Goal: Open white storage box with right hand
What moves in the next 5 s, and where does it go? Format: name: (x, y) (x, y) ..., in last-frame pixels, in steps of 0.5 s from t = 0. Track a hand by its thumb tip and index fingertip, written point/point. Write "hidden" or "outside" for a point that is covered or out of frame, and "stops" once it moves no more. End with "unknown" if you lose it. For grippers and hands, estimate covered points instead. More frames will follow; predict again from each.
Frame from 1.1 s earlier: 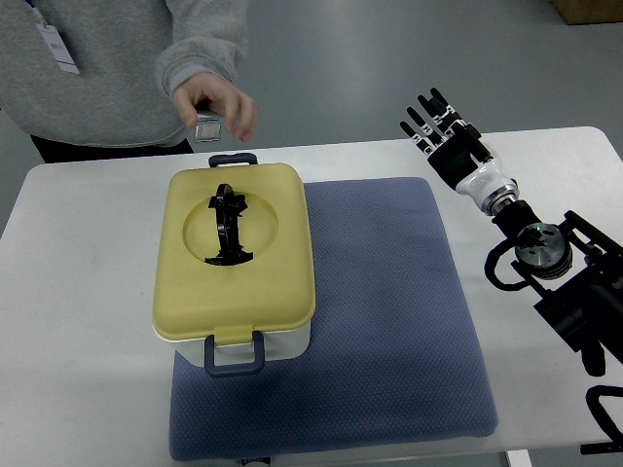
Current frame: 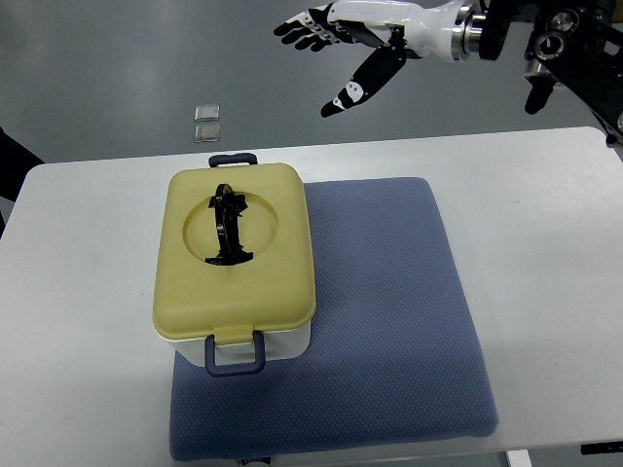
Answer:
yellow lid with black handle: (235, 254) (235, 254) (235, 254) (235, 254) (232, 253) (229, 252) (218, 236) (255, 176) (410, 132) (453, 199) (467, 244)
right robot hand: (323, 114)/(275, 32) (303, 159)/(244, 88) (283, 204)/(213, 143) (263, 249)/(181, 198) (247, 232)/(184, 201) (231, 214)/(186, 204) (220, 183)/(188, 186) (270, 110)/(232, 114) (424, 86)/(390, 86) (478, 151)/(449, 151) (474, 207)/(447, 207)

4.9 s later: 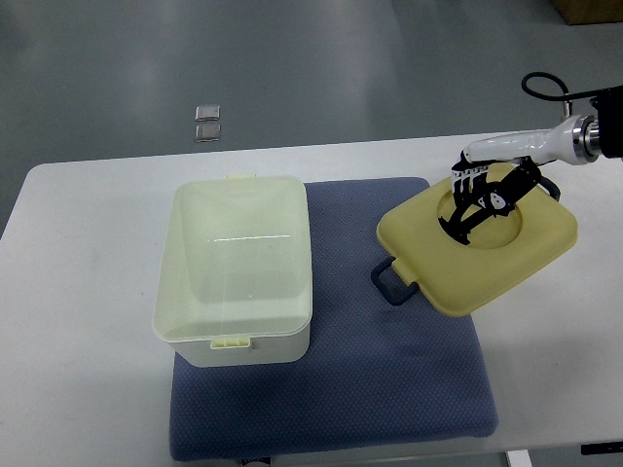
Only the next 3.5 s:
yellow lid with black handle: (476, 239) (428, 264) (403, 278) (393, 284) (389, 288) stops
white storage box: (235, 270) (235, 270) (230, 271) (222, 271) stops
right robot hand: (484, 201)/(457, 202) (434, 228)/(408, 227) (414, 244)/(375, 228) (415, 253)/(354, 215) (430, 257)/(362, 206) (409, 169)/(382, 99) (445, 110)/(412, 48) (483, 91)/(445, 49)

